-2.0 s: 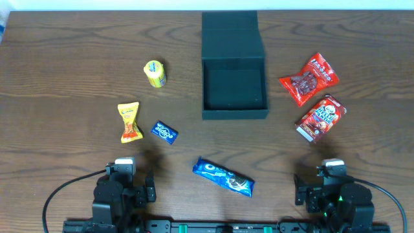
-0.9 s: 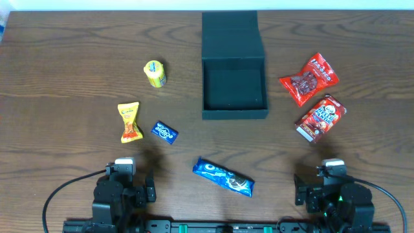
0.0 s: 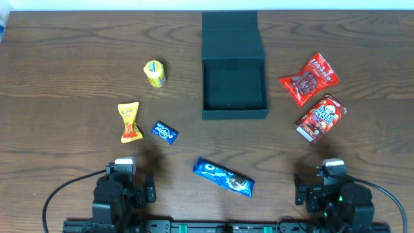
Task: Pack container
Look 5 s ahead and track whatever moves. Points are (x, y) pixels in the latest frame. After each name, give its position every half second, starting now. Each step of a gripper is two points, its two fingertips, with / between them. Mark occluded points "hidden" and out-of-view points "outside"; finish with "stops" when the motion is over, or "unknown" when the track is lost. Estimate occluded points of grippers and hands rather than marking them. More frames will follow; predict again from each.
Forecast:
right gripper: (296, 175)/(334, 175) (295, 170)/(333, 170) (296, 120)/(338, 122) (295, 94)/(337, 102) (299, 91)/(336, 111) (305, 95)/(336, 123) (302, 97)/(332, 124) (301, 107)/(329, 133) (305, 112)/(325, 129) (307, 115)/(325, 130) (310, 116)/(327, 131)

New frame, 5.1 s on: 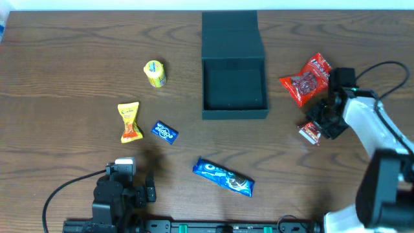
red Hello Panda packet: (323, 121) (286, 102) (248, 82) (228, 77) (220, 81) (216, 86) (215, 88) stops
right gripper: (310, 116)/(328, 131) (275, 99)/(293, 108) (239, 83)/(257, 85) (219, 78)/(238, 78) (211, 81)/(229, 81) (206, 84)/(228, 84) (203, 84)/(234, 85) (201, 75)/(241, 76) (243, 62)/(287, 66) (291, 55)/(329, 74) (298, 59)/(331, 83)

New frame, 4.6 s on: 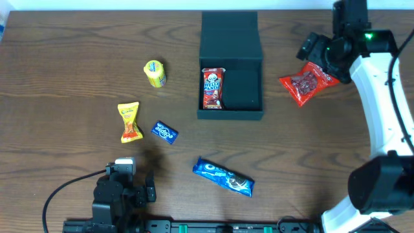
red Hacks candy bag: (309, 80) (309, 80) (309, 80) (309, 80) (307, 80) (306, 80) (304, 80) (296, 87) (286, 99) stops
right gripper: (301, 54)/(336, 77) (297, 60)/(330, 84) (293, 66)/(323, 91) (292, 71)/(317, 94) (294, 75)/(314, 92) (295, 78)/(311, 91) (294, 78)/(309, 90) (293, 75)/(308, 86) (287, 74)/(311, 86) (279, 81)/(318, 97) (278, 88)/(316, 102)

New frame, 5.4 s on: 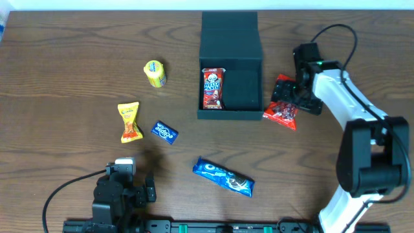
red Hacks candy bag: (286, 101) (286, 101) (285, 101) (285, 101) (285, 101) (286, 103) (283, 93) (253, 88) (243, 86) (243, 88) (243, 90)
right gripper: (274, 95)/(310, 106) (270, 98)/(302, 108) (273, 99)/(297, 106) (276, 99)/(294, 105) (277, 99)/(294, 104) (278, 100)/(296, 105) (275, 94)/(292, 97) (248, 92)/(265, 94) (236, 88)/(253, 89) stops

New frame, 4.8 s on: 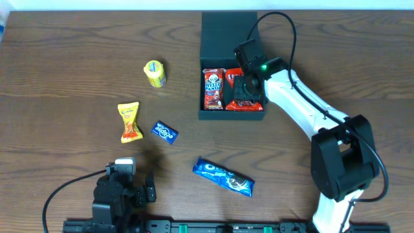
right gripper: (235, 89)/(252, 90) (235, 90)/(257, 91) (232, 80)/(260, 82) (236, 112)/(283, 104) (244, 134)/(296, 121) (261, 141)/(313, 130) (247, 169)/(279, 144) (228, 190)/(244, 154) (220, 188)/(235, 156) (219, 187)/(232, 158) (220, 185)/(231, 160)

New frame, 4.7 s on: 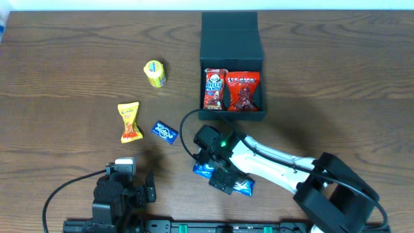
blue Oreo packet: (223, 177) (224, 176) (226, 174) (226, 174) (226, 174) (225, 173) (217, 148) (214, 108) (239, 78) (231, 83) (229, 85)
right gripper: (219, 186)/(232, 158) (220, 184)/(230, 161) (222, 181)/(229, 165) (222, 181)/(228, 166) (222, 181)/(228, 166) (221, 179)/(228, 165) (213, 155)/(223, 142) (208, 114)/(224, 106) (230, 82)/(248, 81) (223, 82)/(240, 82) (221, 83)/(238, 84)

